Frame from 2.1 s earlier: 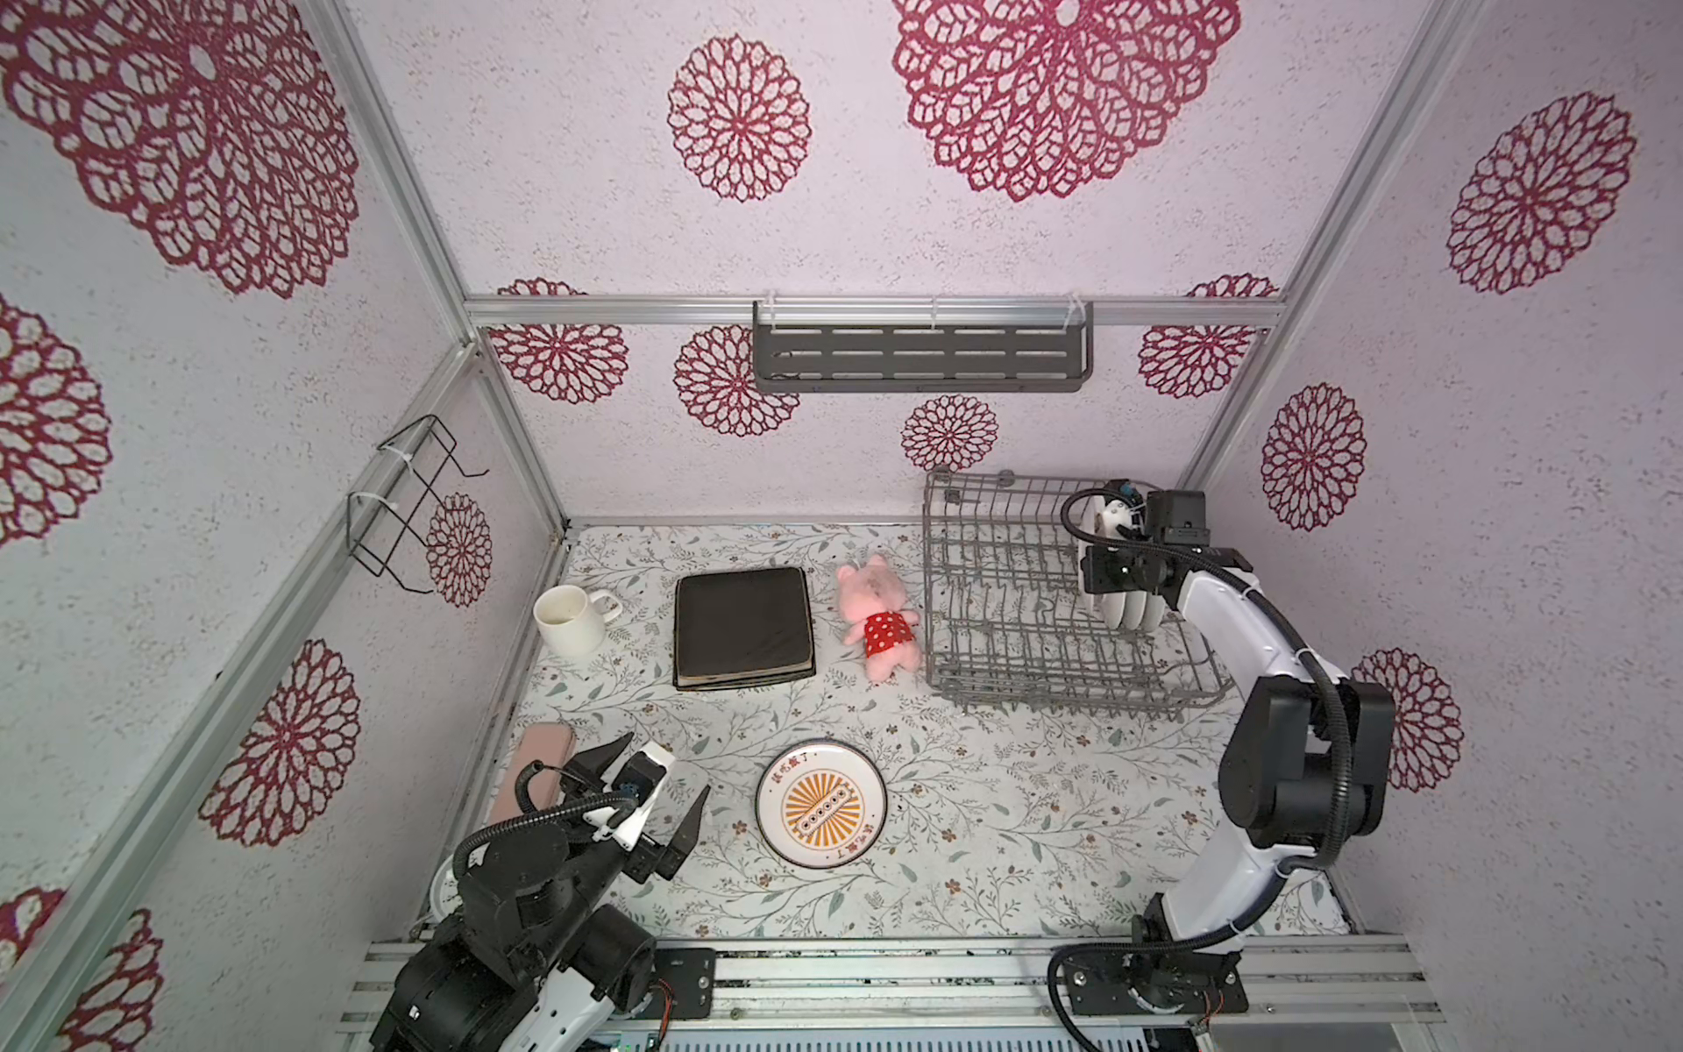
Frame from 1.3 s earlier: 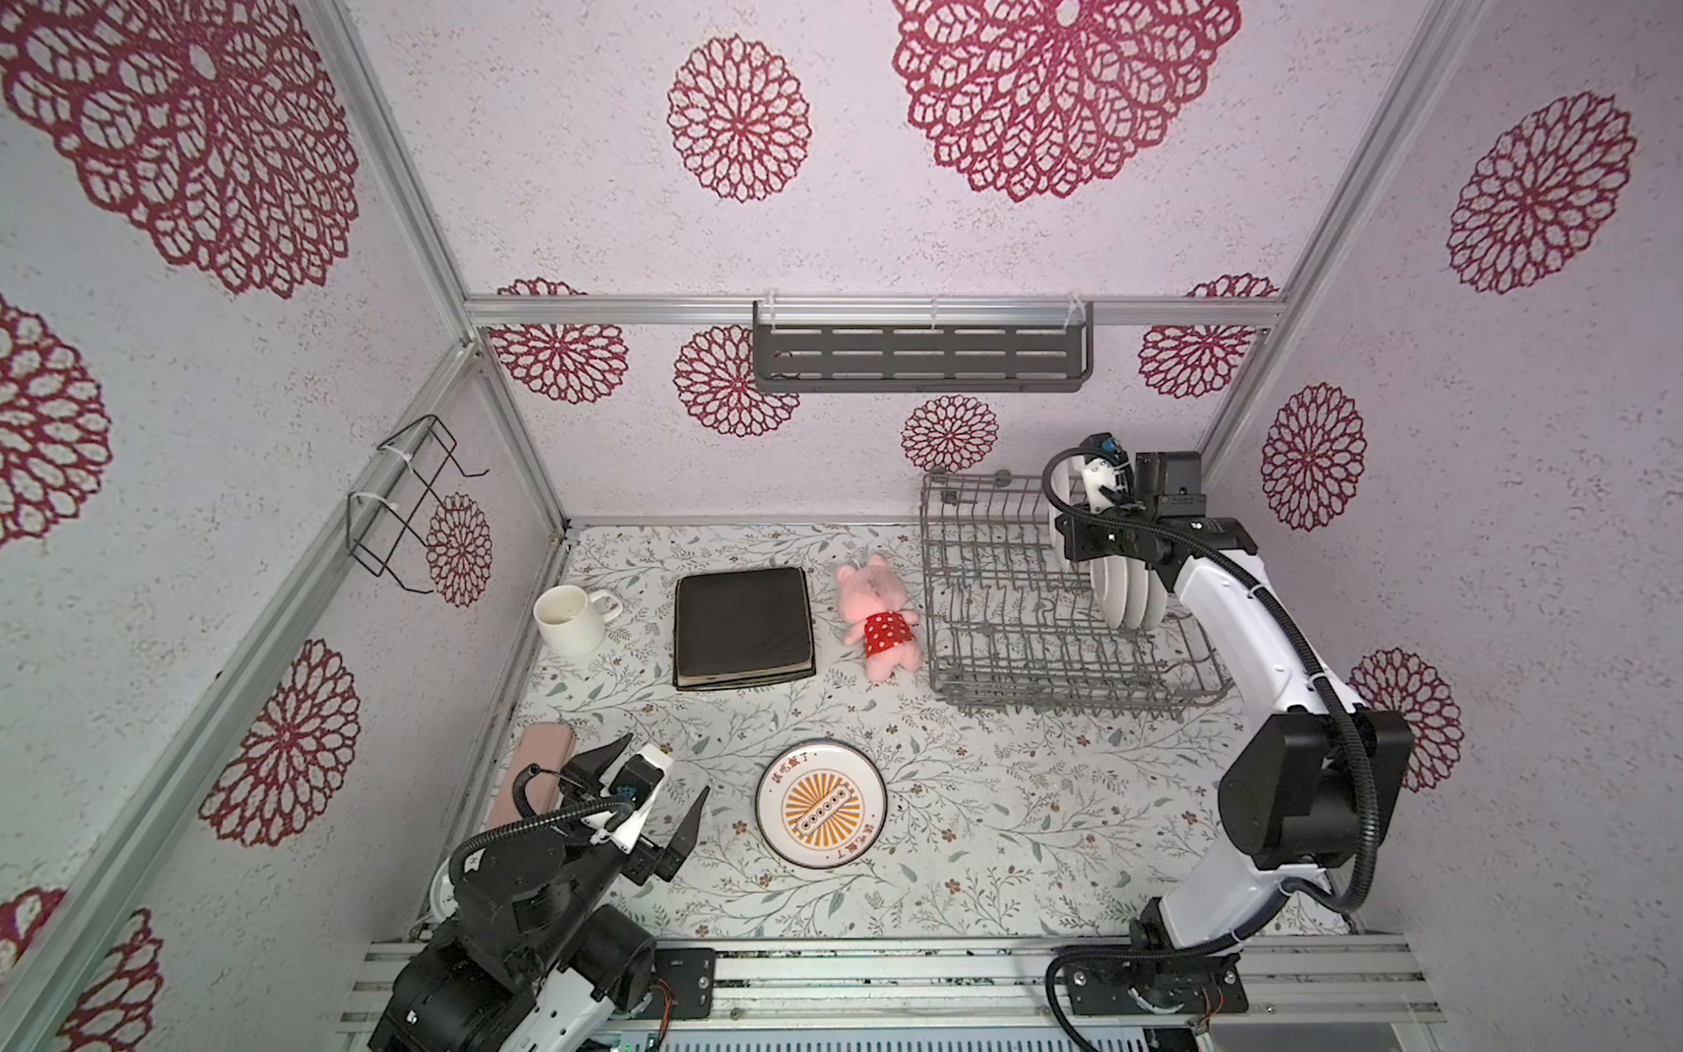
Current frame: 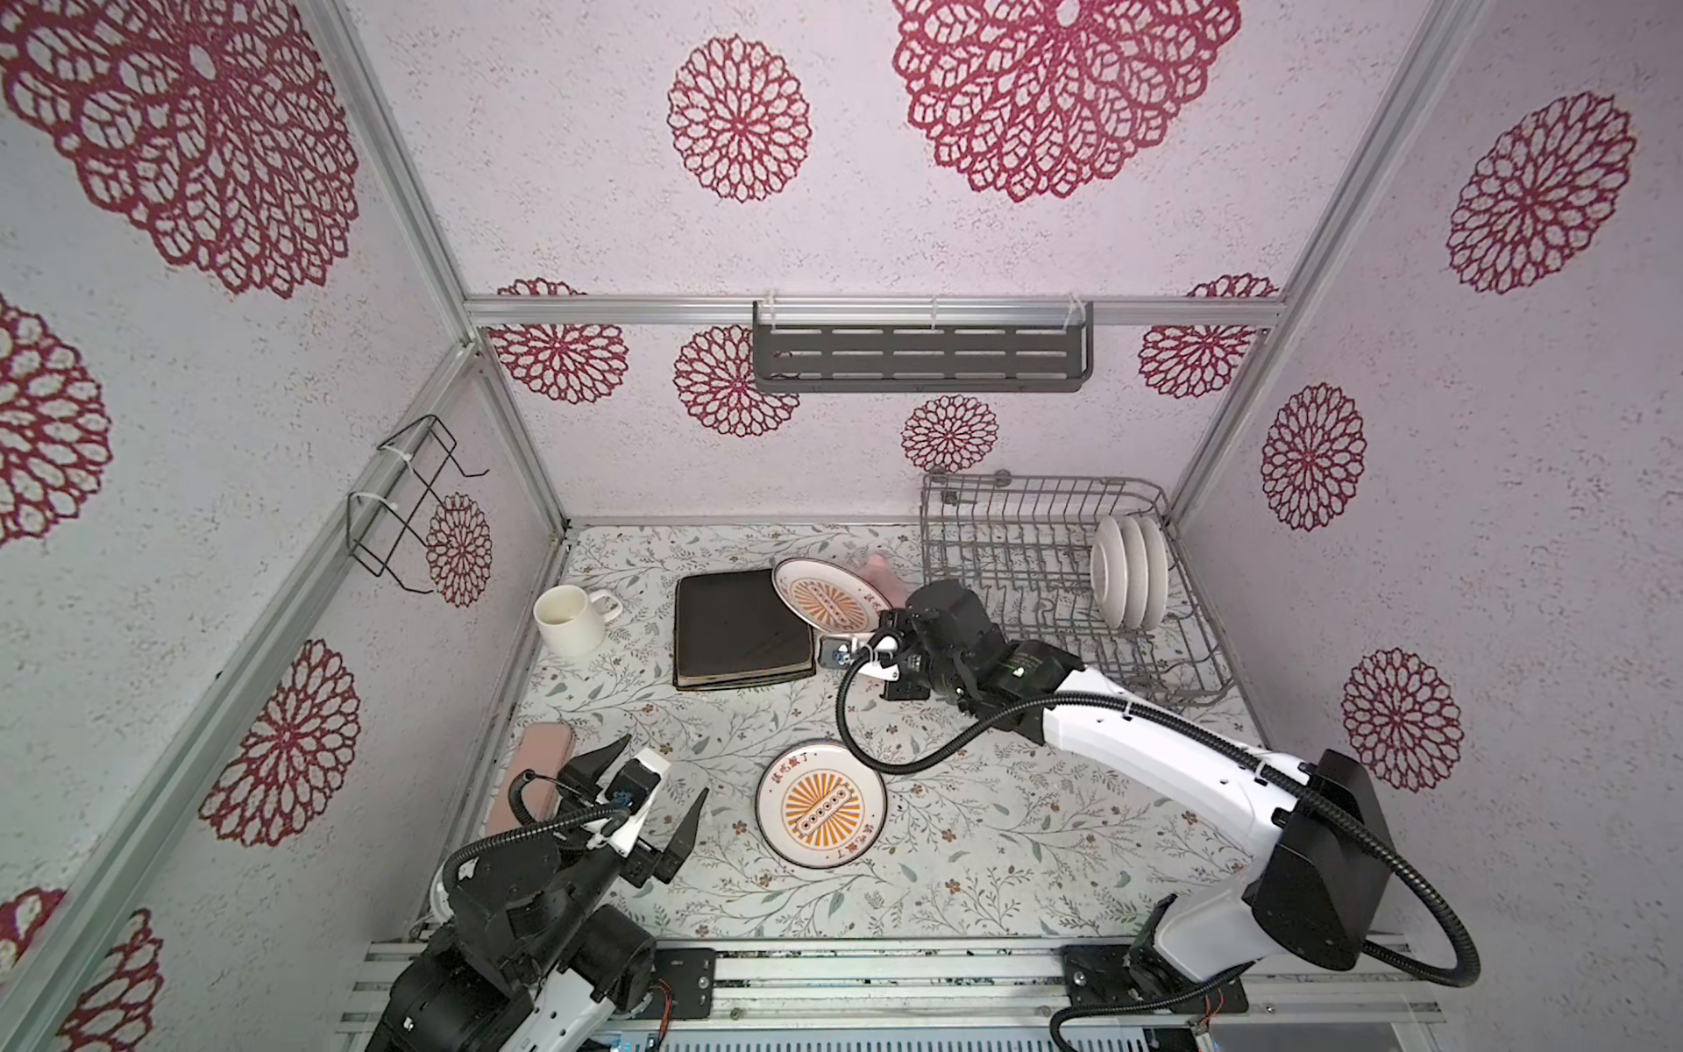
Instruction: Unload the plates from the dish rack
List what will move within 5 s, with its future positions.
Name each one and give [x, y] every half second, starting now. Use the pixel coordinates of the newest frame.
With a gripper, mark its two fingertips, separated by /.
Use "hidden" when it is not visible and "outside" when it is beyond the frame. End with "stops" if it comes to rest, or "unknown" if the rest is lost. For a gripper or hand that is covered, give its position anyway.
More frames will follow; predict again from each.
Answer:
white plate with orange sunburst: [831, 597] [813, 686] [804, 717] [803, 738] [809, 754] [810, 768] [811, 775] [813, 782] stops
robot's right gripper: [861, 643]/[861, 638] [852, 725]/[850, 721] [846, 758]/[845, 755] [847, 786]/[845, 783] [849, 798]/[847, 795] [851, 814]/[850, 811] [852, 820]/[850, 816] [853, 822]/[852, 819] [857, 829]/[853, 823] stops

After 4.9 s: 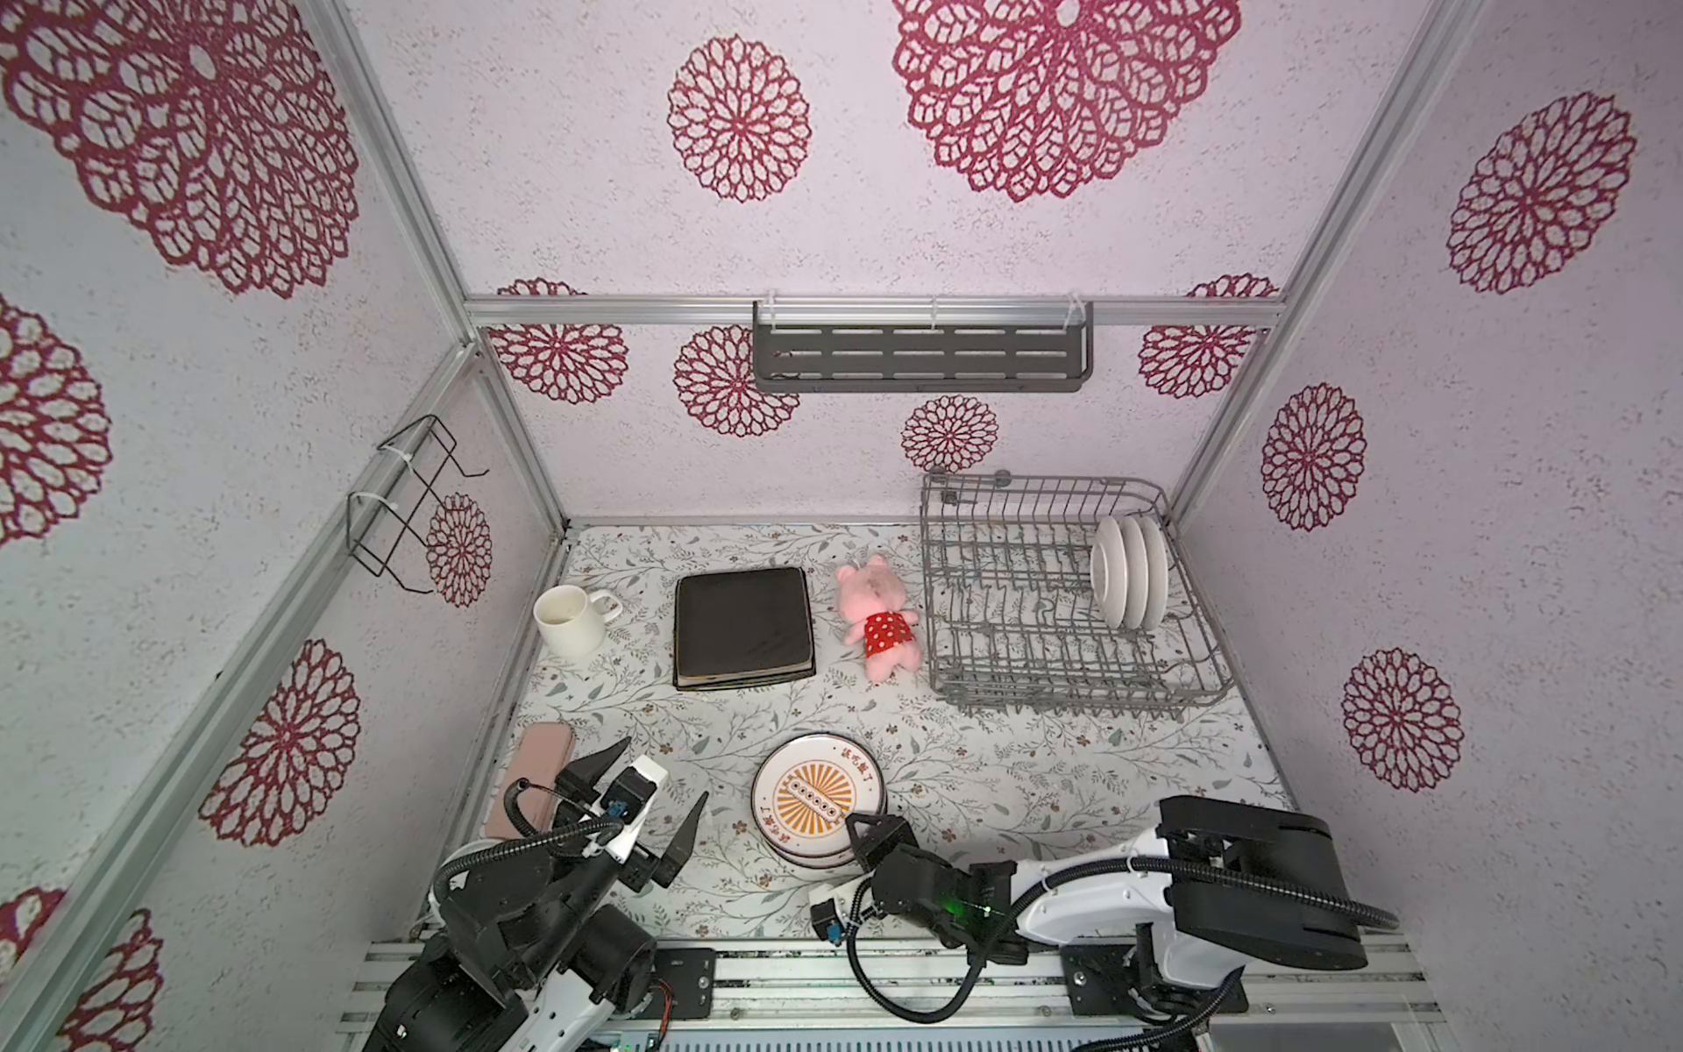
robot's right gripper: [858, 834]/[851, 819] [861, 840]/[849, 818] [858, 846]/[842, 811] [859, 854]/[842, 815] [863, 860]/[845, 817] [867, 868]/[846, 820] [870, 874]/[844, 820] [876, 875]/[848, 818] [879, 824]/[870, 752] [996, 610]/[1061, 583] [1077, 526]/[1133, 524]

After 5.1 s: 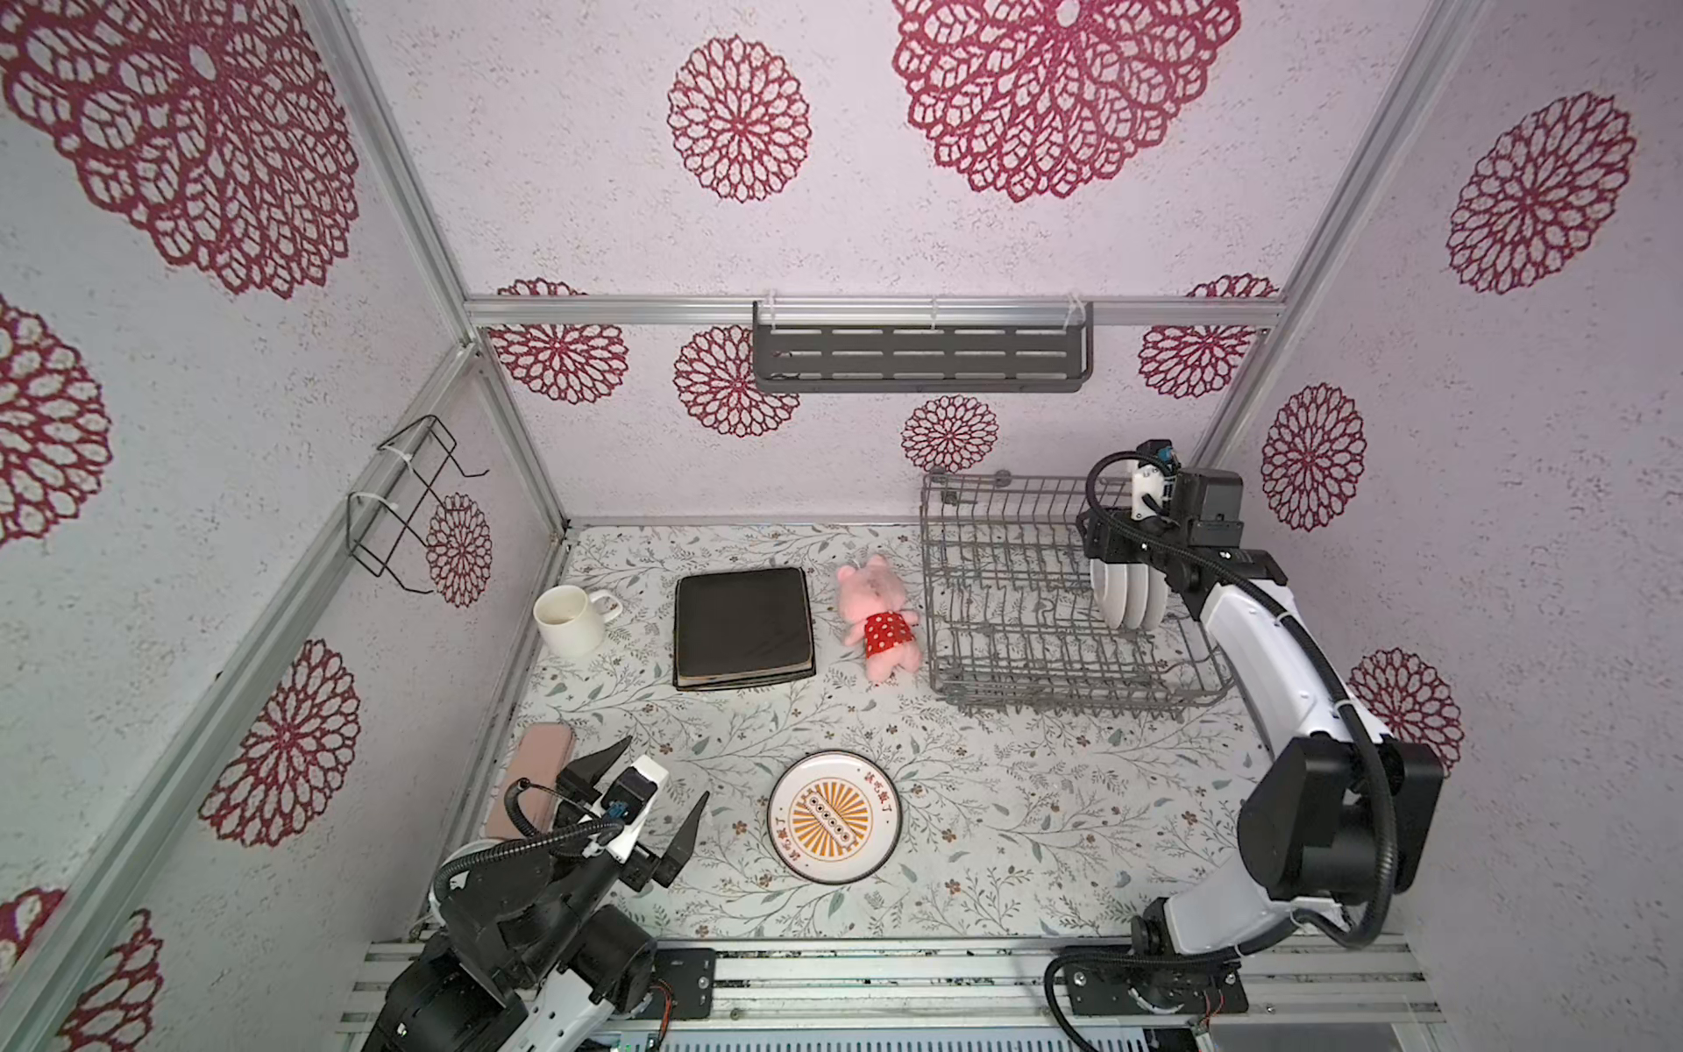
white plate with green rim: [1110, 571] [1110, 571] [1110, 571] [1110, 571] [1110, 571] [1110, 571] [1110, 571] [1110, 571] [1091, 558] [1060, 537] [1028, 515]
robot's right gripper: [1081, 519]/[1130, 520] [1090, 534]/[1127, 539] [1105, 537]/[1138, 541] [1106, 544]/[1134, 548] [1105, 557]/[1128, 560] [1109, 564]/[1121, 565] [1111, 562]/[1117, 563] [1109, 562]/[1114, 562] [1111, 548]/[1115, 548] [1102, 536]/[1105, 536] [1026, 525]/[1030, 523]

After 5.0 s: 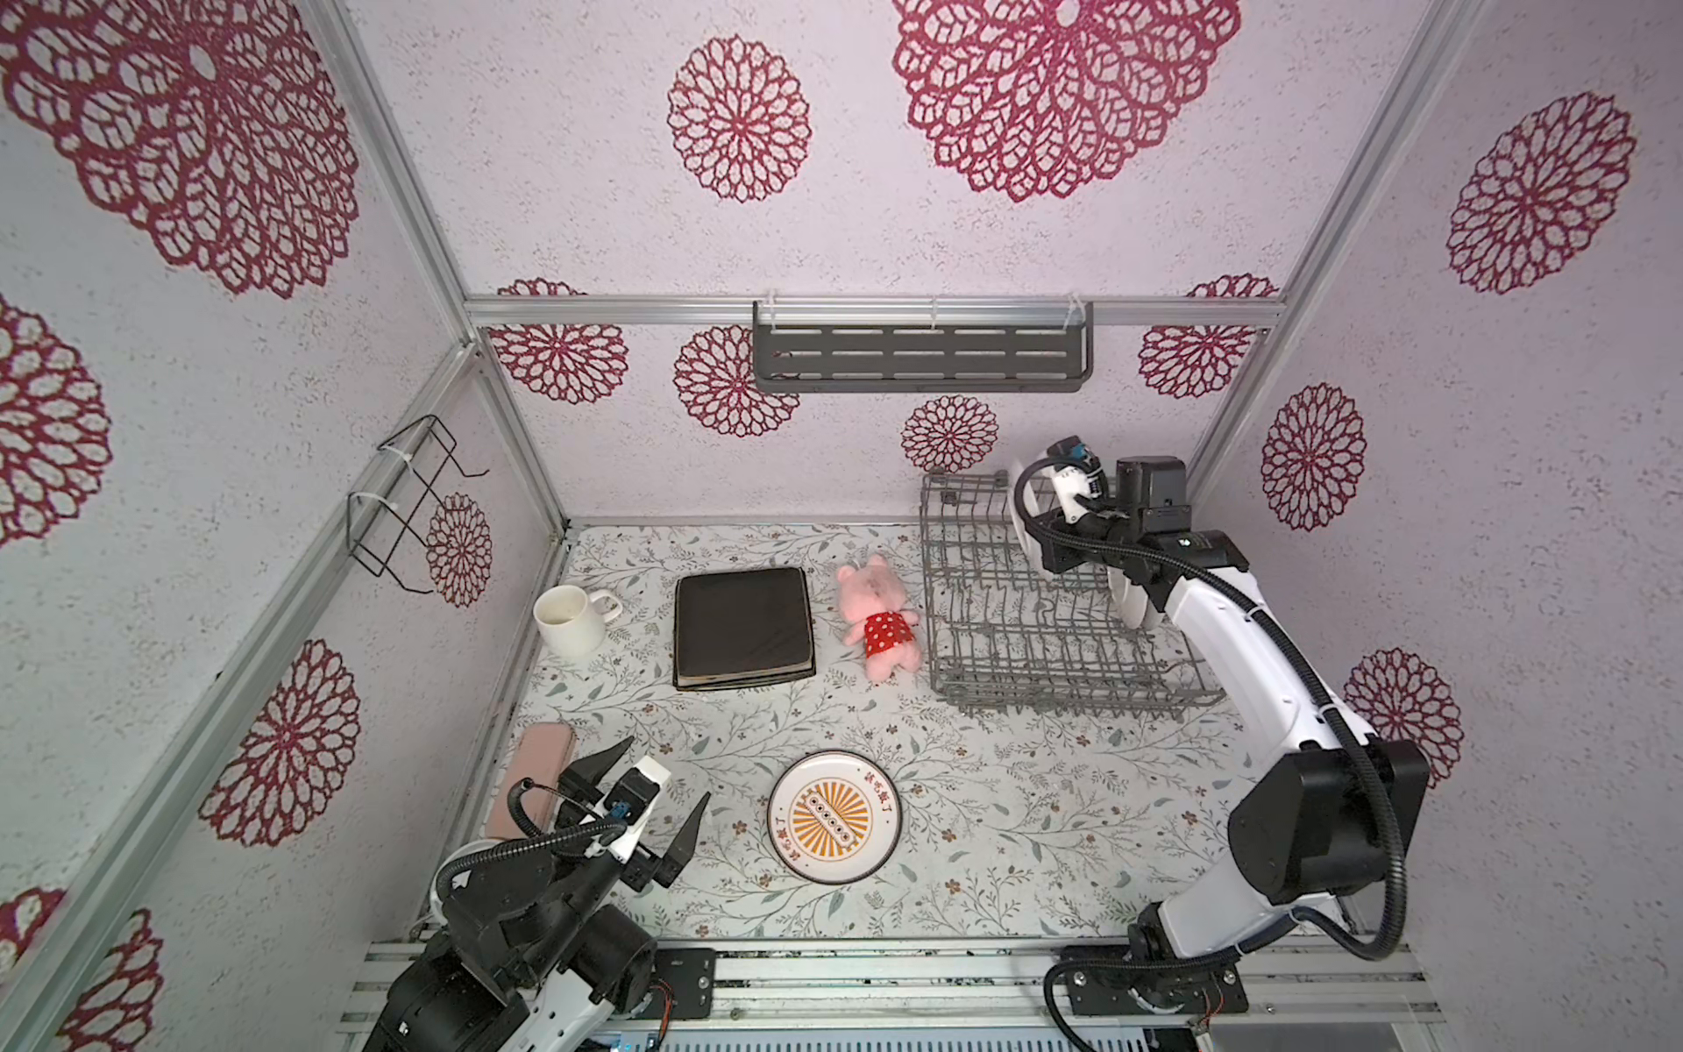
white plate with green rim: [1028, 515] [910, 553] [852, 665] [845, 709] [837, 728] [832, 750] [835, 766] [830, 781] [828, 796] stops
robot's right gripper: [1026, 525]/[1030, 523] [922, 596]/[925, 591] [874, 714]/[874, 710] [869, 769]/[868, 766] [862, 776]/[861, 773] [858, 805]/[857, 801] [861, 819]/[860, 815] [854, 833]/[853, 829] [852, 848]/[851, 845] [852, 857]/[851, 853] [852, 862]/[851, 857]

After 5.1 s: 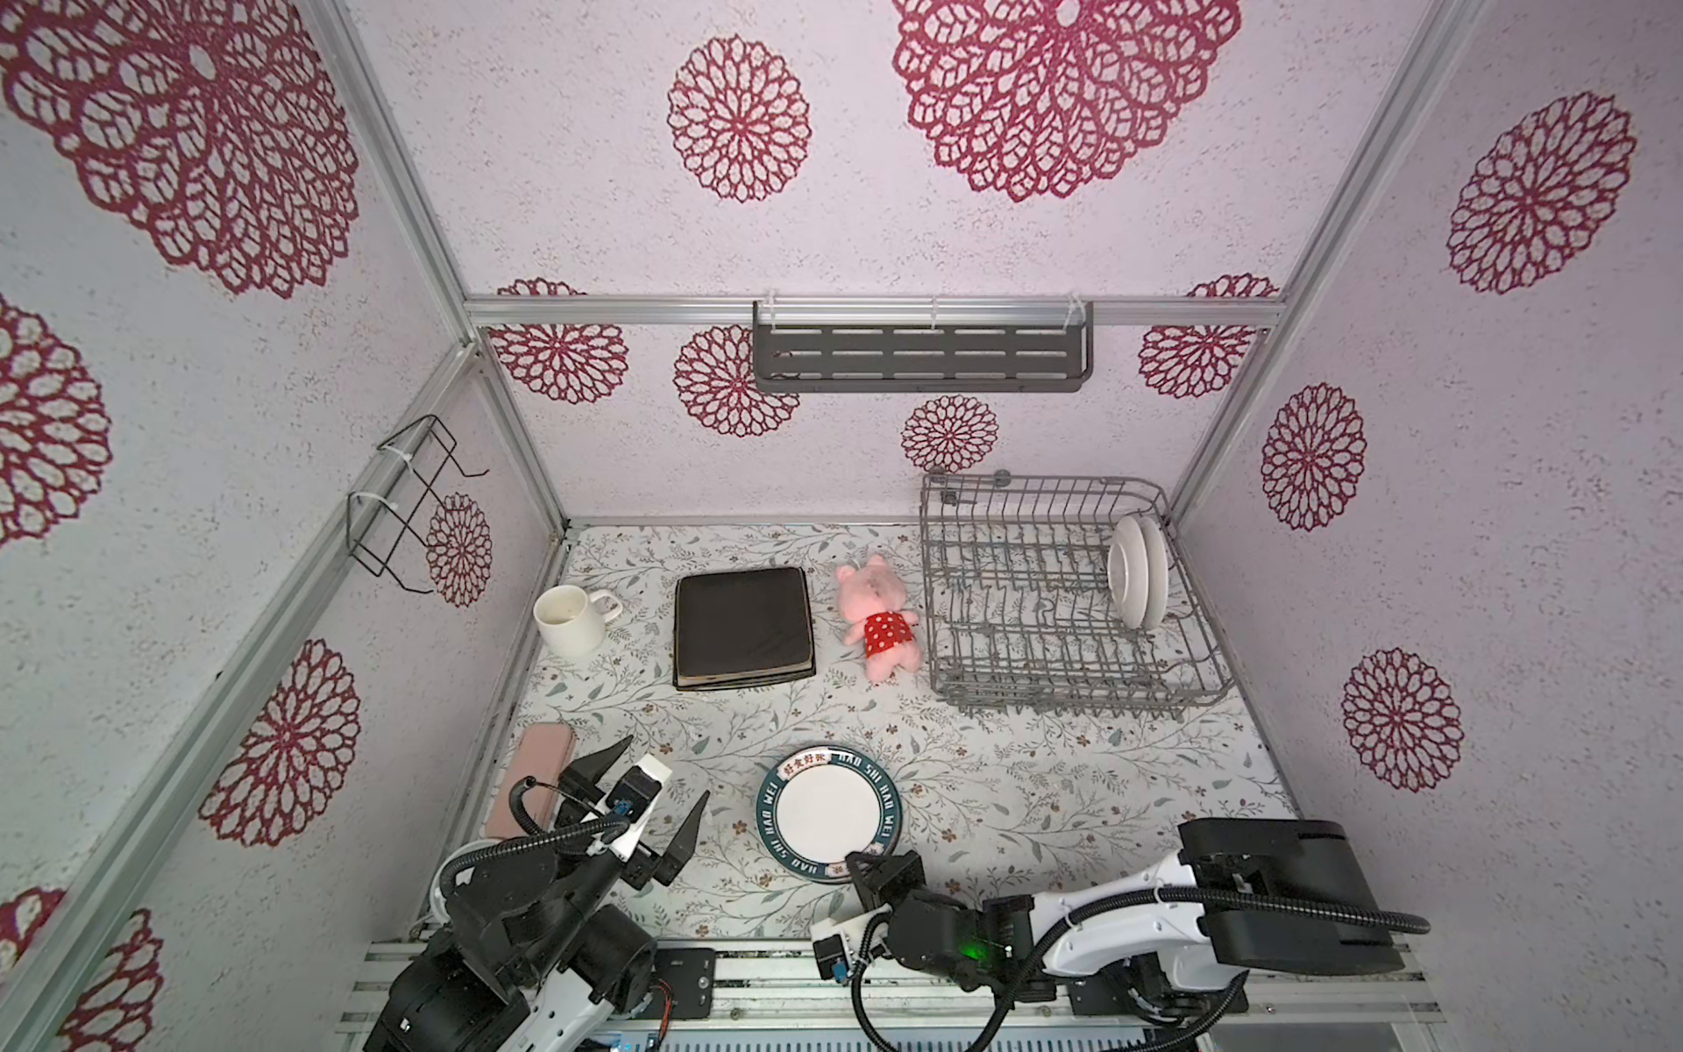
robot's right gripper: [852, 862]/[851, 857] [855, 864]/[852, 854] [859, 872]/[852, 847] [860, 873]/[852, 844] [862, 875]/[852, 839] [862, 886]/[850, 831] [872, 889]/[861, 816] [906, 691]/[962, 638] [1066, 590]/[1132, 585] [1089, 578]/[1121, 577] [1131, 555]/[1162, 557]

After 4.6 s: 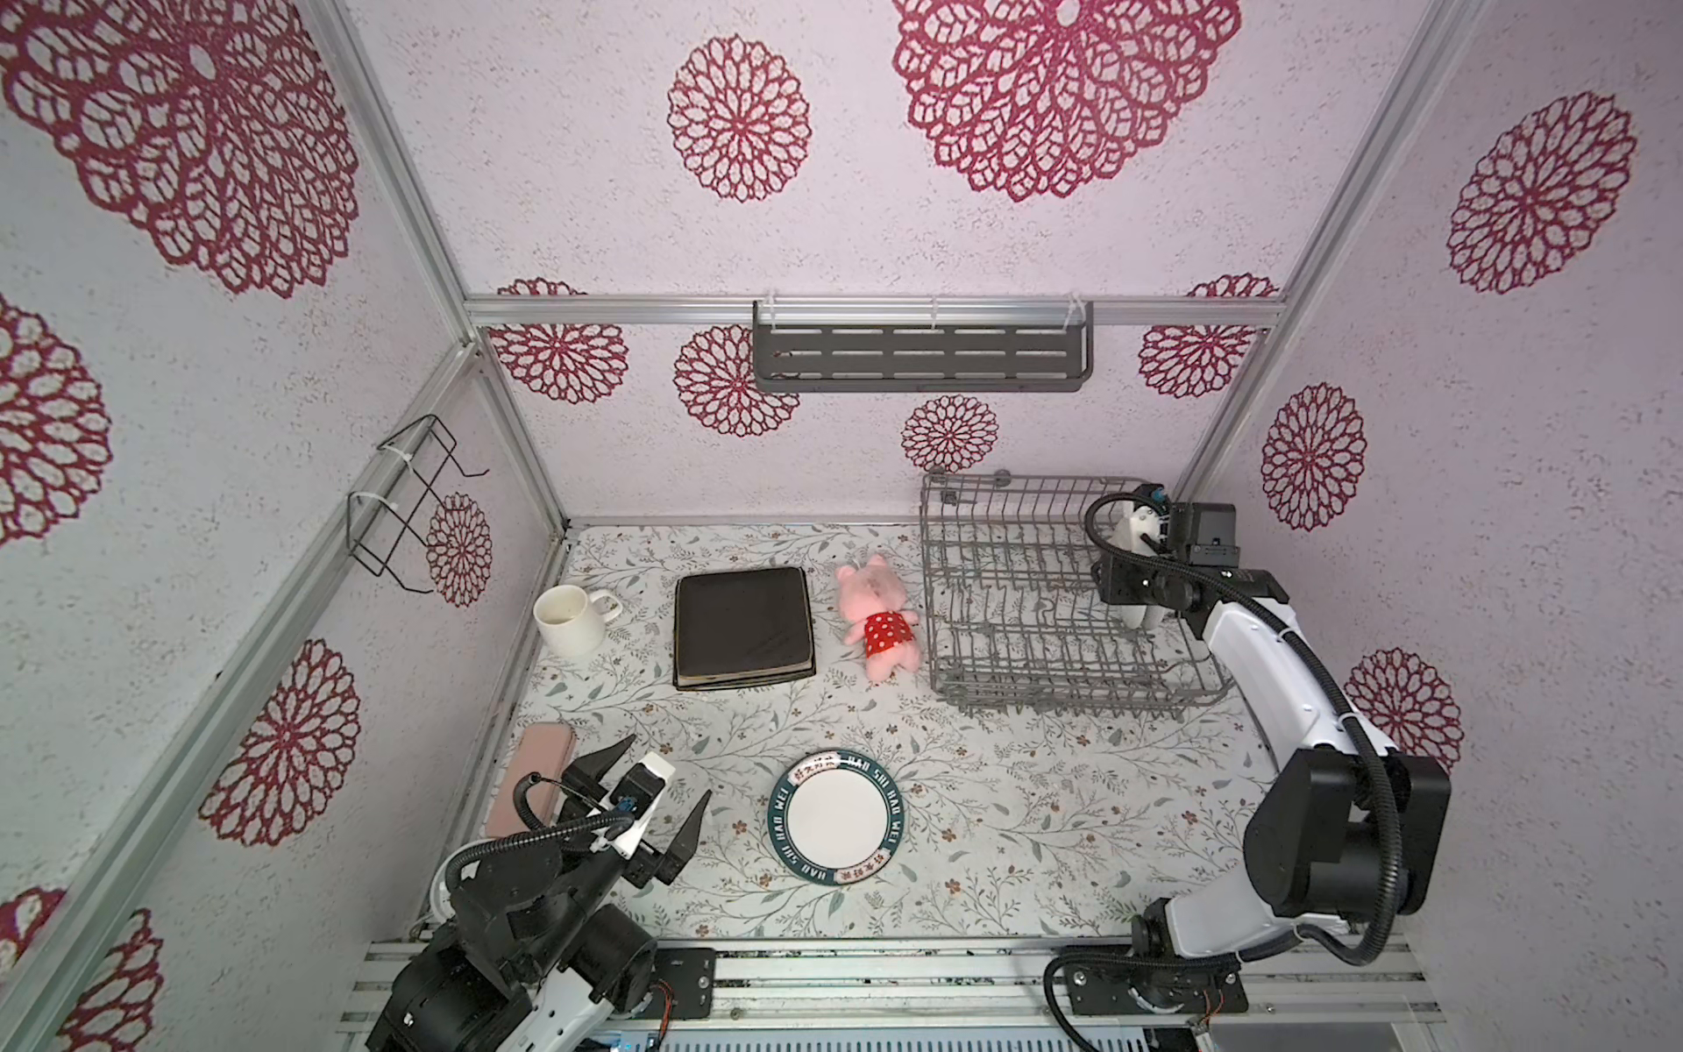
white plate with green rim: [1128, 571] [1128, 571] [1128, 571] [1128, 571] [1128, 571] [1128, 564] [1120, 545] [1009, 555] [893, 634] [841, 724] [828, 773]
robot's right gripper: [1096, 571]/[1127, 571] [1132, 561]/[1161, 563] [1134, 560]/[1160, 563] [1129, 571]/[1148, 572] [1134, 572]/[1140, 573] [1127, 561]/[1131, 561] [1125, 551]/[1129, 551] [1026, 554]/[1029, 552] [910, 669]/[911, 664] [875, 792]/[874, 788] [865, 826]/[864, 822]

